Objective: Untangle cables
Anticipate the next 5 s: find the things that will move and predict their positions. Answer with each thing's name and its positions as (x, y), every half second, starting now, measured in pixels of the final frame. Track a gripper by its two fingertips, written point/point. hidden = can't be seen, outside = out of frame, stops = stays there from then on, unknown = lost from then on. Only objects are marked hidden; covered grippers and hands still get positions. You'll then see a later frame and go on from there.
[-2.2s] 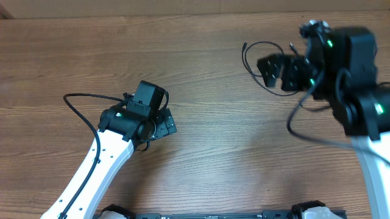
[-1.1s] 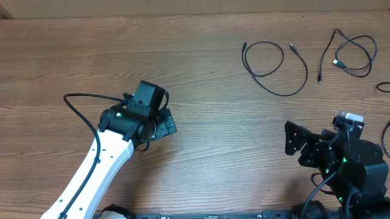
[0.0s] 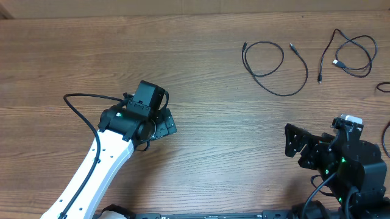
robot's right gripper: (288, 127)/(320, 135) (292, 126)/(324, 135) (299, 129)/(331, 138) (308, 130)/(338, 138) (303, 123)/(332, 128) (295, 118)/(322, 122) (295, 116)/(321, 120) (296, 115)/(323, 119) (296, 115)/(322, 119) (291, 119)/(317, 124) (288, 120)/(318, 123)

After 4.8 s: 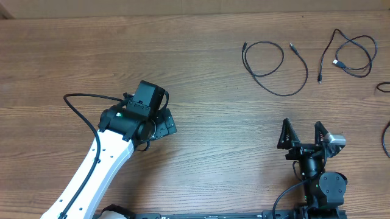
robot's left gripper: (138, 136)/(168, 125) (138, 136)/(168, 125) (137, 136)/(167, 125) (139, 127)/(169, 116) (126, 119)/(158, 110) (106, 129)/(141, 119) (107, 128)/(142, 118) (89, 133)/(124, 119) (54, 164)/(87, 144) (54, 200)/(87, 181) (59, 211)/(91, 192)

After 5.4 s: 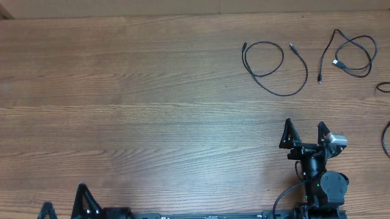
robot's left gripper: (50, 201)/(83, 182) (70, 138)/(107, 129) (97, 126)/(130, 122) (103, 130)/(134, 126) stops
robot's right gripper: (289, 120)/(319, 123) (289, 120)/(319, 123) (289, 120)/(319, 123) (289, 120)/(319, 123) (289, 120)/(319, 123) (289, 120)/(319, 123) (289, 120)/(319, 123) (289, 120)/(319, 123) (289, 120)/(319, 123) (279, 123)/(310, 121) (278, 123)/(310, 121)

